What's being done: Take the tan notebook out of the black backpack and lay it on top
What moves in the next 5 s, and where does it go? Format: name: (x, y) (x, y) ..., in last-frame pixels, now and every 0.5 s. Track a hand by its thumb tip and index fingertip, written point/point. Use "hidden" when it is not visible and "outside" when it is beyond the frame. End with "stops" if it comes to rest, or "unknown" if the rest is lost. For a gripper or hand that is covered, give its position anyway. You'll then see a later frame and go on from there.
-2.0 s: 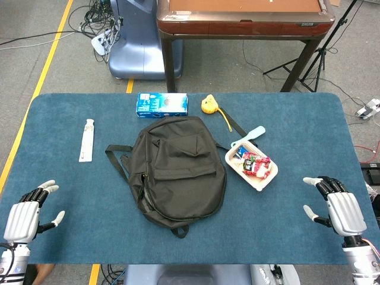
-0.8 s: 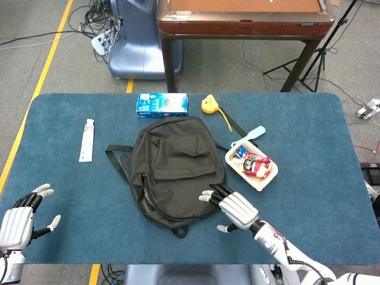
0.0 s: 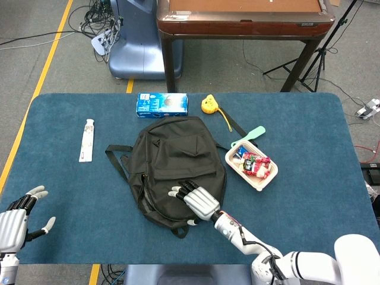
left hand: (55, 217)/(48, 192) (53, 218)/(46, 193) (53, 217)/(47, 193) (53, 217)/(46, 193) (52, 217)/(45, 192) (55, 212)/(49, 187) (78, 200)/(77, 176) (128, 198)/(135, 180) (148, 203)/(159, 188) (153, 207)/(167, 194) (154, 201)/(174, 185)
right hand: (188, 222)/(169, 194) (186, 213)/(170, 187) (192, 210)/(177, 186) (195, 207)/(182, 187) (190, 202)/(185, 194) (180, 191)/(176, 183) (178, 161)/(176, 152) (185, 138)/(186, 129) (185, 135)/(185, 126) (184, 131)/(184, 123) (185, 131)/(185, 123)

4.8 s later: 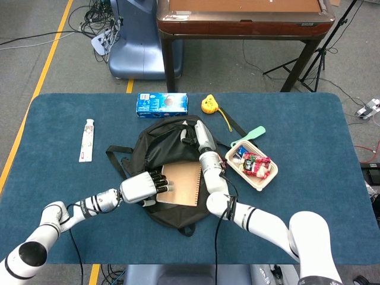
tan spiral notebook: (179, 183) (179, 183) (180, 183) (181, 182) (182, 181) (185, 179) (183, 180) (170, 185) (113, 175) (106, 160) (129, 149)
left hand: (155, 202)/(173, 189) (153, 199)/(175, 180) (156, 200)/(179, 180) (159, 201)/(182, 180) (161, 198)/(178, 179) (166, 194)/(175, 180) (173, 194)/(175, 180) (155, 187)/(156, 174) (113, 168)/(109, 154) (103, 153)/(94, 140) (134, 146)/(128, 134)
right hand: (184, 131)/(184, 123) (185, 131)/(185, 123) (185, 132)/(185, 124) (186, 132)/(186, 124) (187, 131)/(187, 124) (188, 131)/(188, 123) (189, 131)/(189, 124) (190, 140)/(189, 132) (189, 164)/(182, 159) (194, 211)/(180, 175) (221, 195)/(214, 154)

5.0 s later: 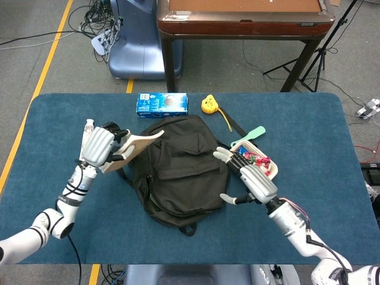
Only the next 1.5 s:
tan spiral notebook: (129, 149) (150, 167) stops
left hand: (134, 146)/(128, 134) (161, 176)/(167, 157) (118, 176)/(119, 148) (62, 193)/(56, 170)
right hand: (221, 195)/(214, 154) (245, 180)/(244, 138) (274, 179)/(277, 141) (299, 188)/(299, 164)

